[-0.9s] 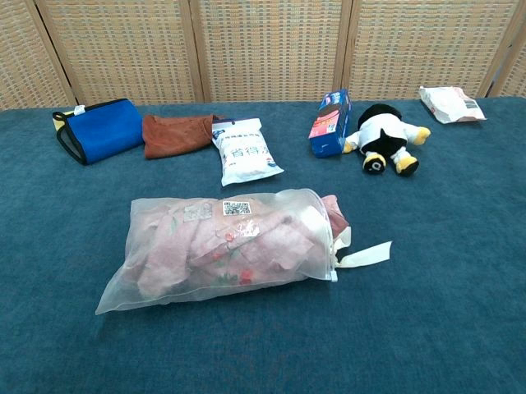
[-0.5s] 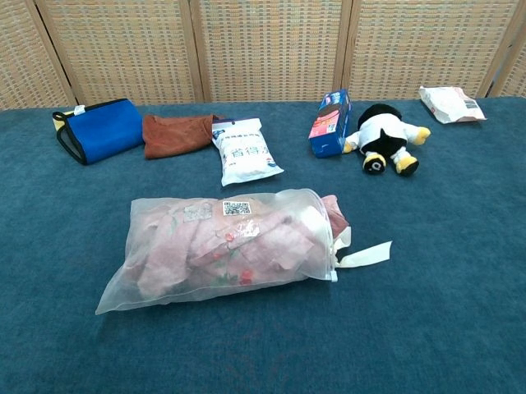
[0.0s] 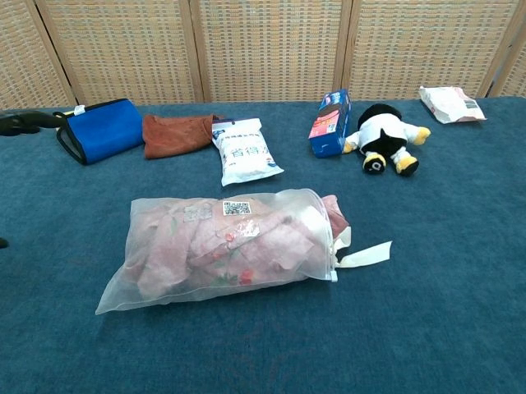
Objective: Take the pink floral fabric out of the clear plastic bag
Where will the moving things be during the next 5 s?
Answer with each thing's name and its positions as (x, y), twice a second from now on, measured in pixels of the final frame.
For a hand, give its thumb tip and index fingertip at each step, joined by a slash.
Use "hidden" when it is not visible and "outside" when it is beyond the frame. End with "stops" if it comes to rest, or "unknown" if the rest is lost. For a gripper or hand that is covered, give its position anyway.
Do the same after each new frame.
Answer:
clear plastic bag: (225, 248) (225, 248) (225, 251) (209, 245) (232, 146) (260, 95) (312, 97) (336, 92) (352, 86) (359, 84) (363, 82)
pink floral fabric: (237, 243) (237, 243) (238, 245) (222, 239) (243, 138) (270, 89) (322, 90) (346, 85) (362, 80) (369, 78) (372, 77)
left robot hand: (7, 243)/(66, 122) (156, 271)/(200, 176) (187, 282)/(219, 195) (190, 262)/(205, 215) (210, 176)/(210, 115) (227, 141)/(218, 70) (270, 144)/(270, 72) (289, 135)/(287, 64) (301, 127)/(299, 57) (306, 122)/(303, 52) (310, 117)/(305, 48)
right robot hand: outside outside outside outside outside outside outside outside (478, 27)/(474, 0) (470, 28)/(462, 0) (471, 25)/(462, 0)

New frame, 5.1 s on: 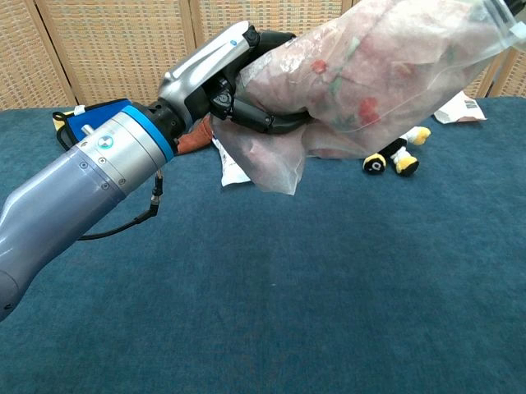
clear plastic bag: (364, 82) (345, 104) (299, 168) (334, 245) (345, 251) (349, 253) (351, 253) (336, 249) (246, 221) (70, 189) (39, 196)
pink floral fabric: (373, 77) (355, 99) (312, 164) (345, 239) (356, 245) (361, 247) (363, 246) (367, 238) (385, 206) (421, 200) (429, 211)
left robot hand: (311, 116)/(306, 48) (294, 133)/(296, 66) (255, 186)/(273, 121) (196, 219)/(230, 148) (194, 227)/(222, 204) (225, 237)/(244, 220) (234, 243)/(246, 227) (224, 233)/(230, 218) (149, 195)/(154, 179) (0, 146)/(2, 131) outside
right robot hand: (472, 25)/(462, 0) (453, 64)/(438, 25) (403, 158)/(381, 105) (422, 219)/(378, 172) (434, 227)/(393, 178) (438, 227)/(396, 178) (441, 226)/(399, 177) (445, 218)/(401, 173) (464, 180)/(415, 149) (502, 156)/(456, 118) (505, 169)/(470, 103)

